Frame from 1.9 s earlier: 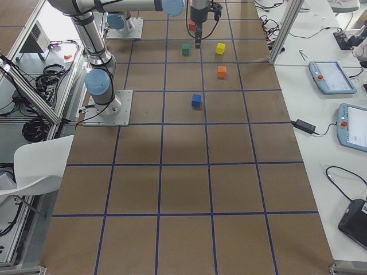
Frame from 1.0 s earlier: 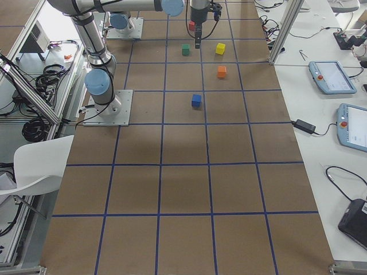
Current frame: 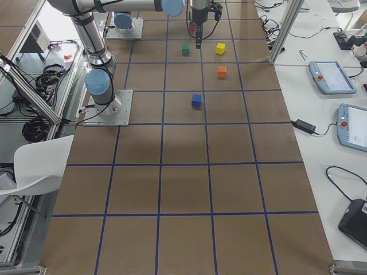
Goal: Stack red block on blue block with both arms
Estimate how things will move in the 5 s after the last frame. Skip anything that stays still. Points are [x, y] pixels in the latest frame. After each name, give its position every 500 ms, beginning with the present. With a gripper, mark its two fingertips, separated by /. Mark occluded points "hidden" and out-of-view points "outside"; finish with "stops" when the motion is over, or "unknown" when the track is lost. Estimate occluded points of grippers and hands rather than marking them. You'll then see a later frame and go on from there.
red block: [192, 26] hidden hidden hidden hidden [196, 61] [195, 63] [194, 65] stops
left gripper: [192, 28]/[192, 23] [194, 24]/[194, 19] [196, 19]/[196, 15] [197, 26]/[197, 22] [197, 43]/[197, 39] [197, 60]/[197, 55] [198, 56]/[198, 51] [198, 46]/[198, 41] [199, 37]/[199, 31] [196, 25]/[196, 20] [193, 13]/[193, 10]
right gripper: [198, 49]/[198, 42] [198, 49]/[198, 42] [198, 49]/[198, 42] [198, 49]/[198, 42] [198, 49]/[198, 42] [198, 49]/[198, 42] [196, 50]/[196, 44] [194, 51]/[195, 45] [193, 53]/[193, 47] [191, 60]/[191, 54] [190, 68]/[190, 61]

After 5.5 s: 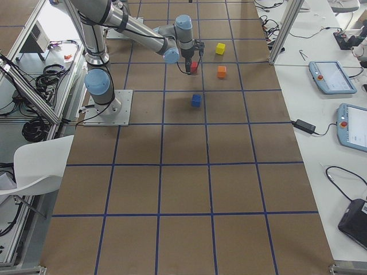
red block: [193, 68] [193, 68] [193, 68] [194, 67] [195, 65] [197, 66] [198, 72] [200, 78] [201, 84] [200, 89] [198, 94]
right gripper: [188, 74]/[188, 68] [189, 73]/[190, 67] [191, 71]/[191, 65] [193, 69]/[193, 64] [194, 67]/[195, 62] [196, 67]/[196, 63] [199, 74]/[199, 69] [201, 80]/[201, 75] [203, 86]/[203, 81] [200, 91]/[201, 87] [198, 96]/[198, 91]

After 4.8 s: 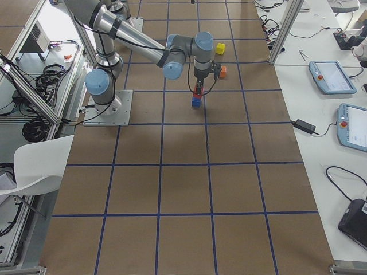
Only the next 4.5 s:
right gripper: [198, 95]/[199, 89] [197, 97]/[197, 92] [196, 98]/[197, 93] [196, 99]/[197, 92] [198, 97]/[198, 90] [200, 95]/[200, 87] [200, 75]/[200, 68] [200, 56]/[200, 49] stops

